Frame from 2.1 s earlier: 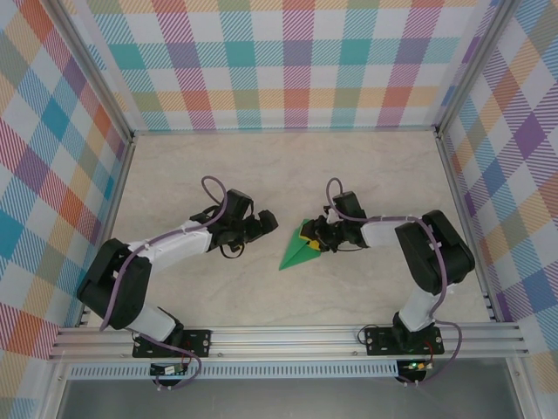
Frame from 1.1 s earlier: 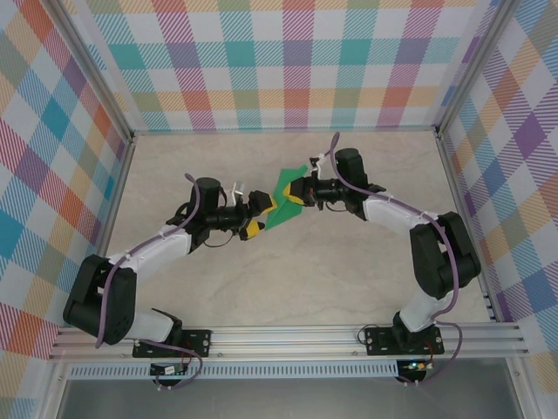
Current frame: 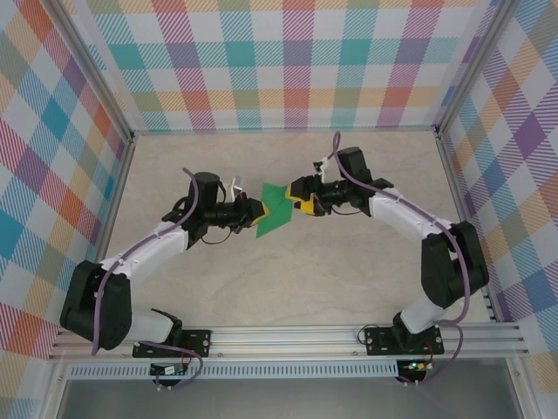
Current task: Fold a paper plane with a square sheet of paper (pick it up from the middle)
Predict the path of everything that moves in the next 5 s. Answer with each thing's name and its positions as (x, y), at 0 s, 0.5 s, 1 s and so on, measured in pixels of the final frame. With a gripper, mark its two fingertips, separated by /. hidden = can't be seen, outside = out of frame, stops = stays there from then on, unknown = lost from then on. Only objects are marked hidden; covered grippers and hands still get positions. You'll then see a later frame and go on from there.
green folded paper: (274, 208) (253, 218) (246, 228) (255, 233) (255, 233) (258, 235) (264, 241) (268, 244) stops
robot's left gripper: (268, 212)/(268, 212) (234, 218)/(236, 218) (245, 229)/(255, 232) (232, 216)/(261, 211) (188, 242)/(216, 227) (186, 245)/(213, 228) (195, 246)/(221, 229) (214, 255)/(236, 238) (231, 257)/(253, 240) (250, 259)/(262, 251) (257, 258)/(265, 252)
robot's right gripper: (286, 196)/(294, 206) (307, 199)/(329, 209) (317, 206)/(341, 217) (298, 223)/(320, 229) (237, 244)/(255, 244) (246, 247)/(263, 244) (265, 261)/(278, 251) (265, 246)/(280, 245) (268, 245)/(283, 246) (274, 248)/(285, 250) (276, 245)/(285, 249)

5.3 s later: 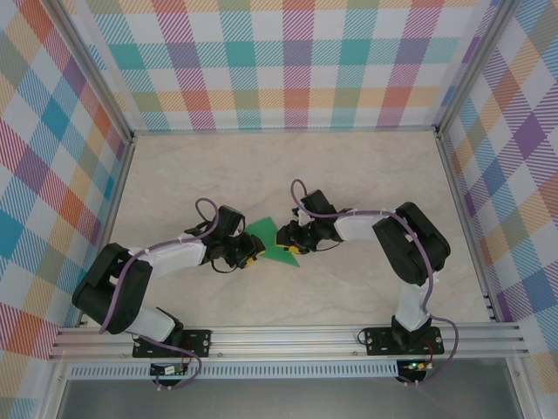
robot's left gripper: (256, 258)/(264, 252) (258, 259)/(265, 253) (263, 252)/(267, 249) (267, 246)/(267, 246) (270, 241)/(270, 241) (270, 239)/(270, 239) (270, 240)/(270, 240) (269, 241)/(269, 241) (264, 242)/(267, 239) (242, 233)/(252, 221) (252, 253)/(257, 246)
robot's right gripper: (277, 244)/(285, 248) (278, 243)/(286, 247) (277, 242)/(286, 247) (279, 235)/(294, 239) (283, 251)/(297, 239) (276, 257)/(284, 242) (273, 251)/(277, 242) (274, 247)/(277, 242) (275, 245)/(276, 243) (274, 252)/(276, 250) (273, 253)/(278, 249)

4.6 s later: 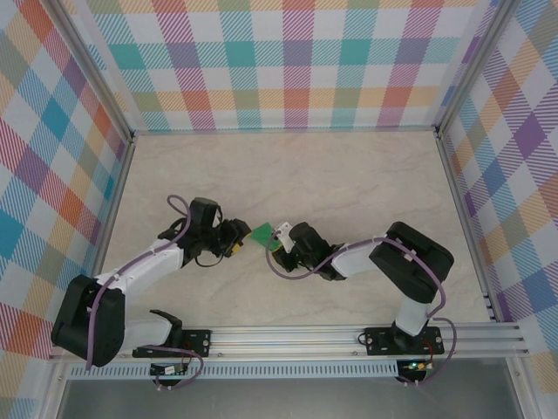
robot's left gripper: (242, 242)/(250, 232) (256, 253)/(261, 248) (266, 243)/(269, 240) (267, 242)/(269, 240) (267, 242)/(269, 240) stops

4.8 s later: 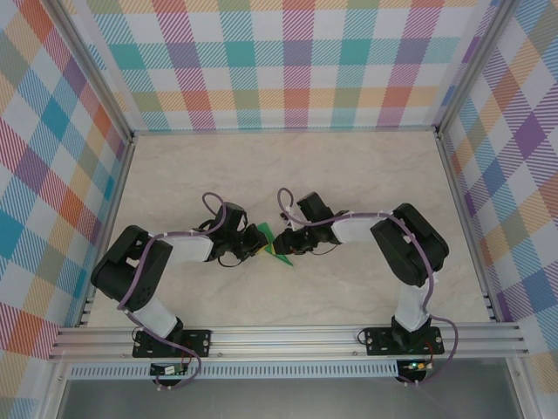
robot's left gripper: (267, 245)/(268, 244) (267, 245)/(268, 244) (266, 246)/(267, 245) (273, 249)/(274, 247) (273, 248)/(274, 247) (273, 250)/(274, 249) (273, 250)/(274, 249) (274, 249)/(275, 248) (278, 252)/(279, 251) (277, 255)/(278, 255) (277, 256)/(278, 256)
robot's right gripper: (273, 252)/(277, 252) (276, 256)/(279, 256) (277, 258)/(279, 258) (278, 258)/(278, 258) (278, 258)/(278, 258) (276, 257)/(279, 258) (280, 260)/(283, 260) (282, 261)/(283, 262) (282, 261)/(283, 262) (282, 262)/(283, 262) (285, 262)/(288, 262)

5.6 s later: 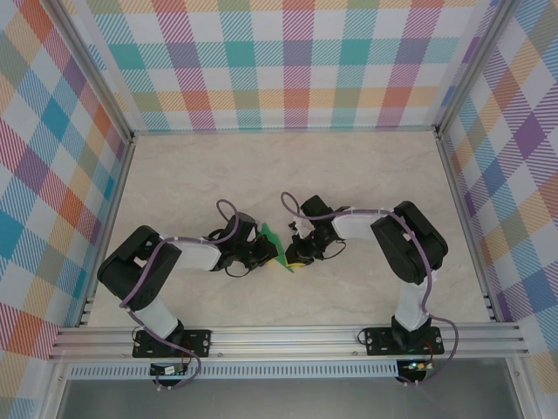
robot's right gripper: (287, 265)/(288, 265) (286, 265)/(289, 265) (290, 268)/(292, 268) (293, 258)/(296, 258) (284, 265)/(284, 265) (286, 268)/(286, 268) (293, 276)/(293, 276) (286, 260)/(286, 260) (286, 263)/(286, 263) (286, 263)/(286, 263) (281, 258)/(281, 258)

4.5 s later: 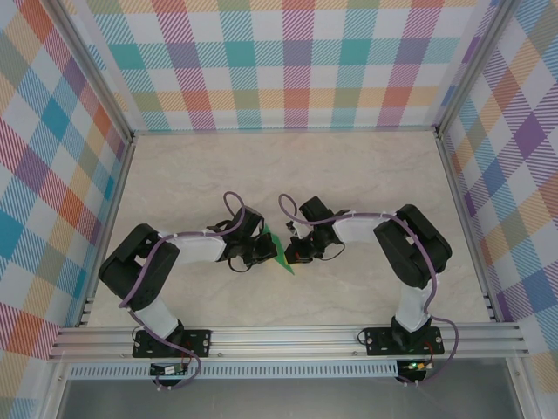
robot's left gripper: (274, 254)/(275, 254) (274, 254)/(274, 254) (274, 238)/(275, 238) (269, 240)/(269, 239) (264, 241)/(264, 241) (262, 244)/(262, 244) (262, 243)/(262, 243) (261, 242)/(262, 242) (261, 240)/(263, 239) (261, 244)/(262, 244) (260, 246)/(261, 245)
robot's right gripper: (286, 263)/(286, 263) (281, 258)/(281, 258) (285, 262)/(285, 262) (285, 262)/(285, 262) (284, 262)/(285, 262) (284, 262)/(284, 262) (280, 245)/(285, 245) (274, 242)/(278, 242) (273, 245)/(275, 245) (273, 246)/(276, 246) (273, 240)/(279, 240)

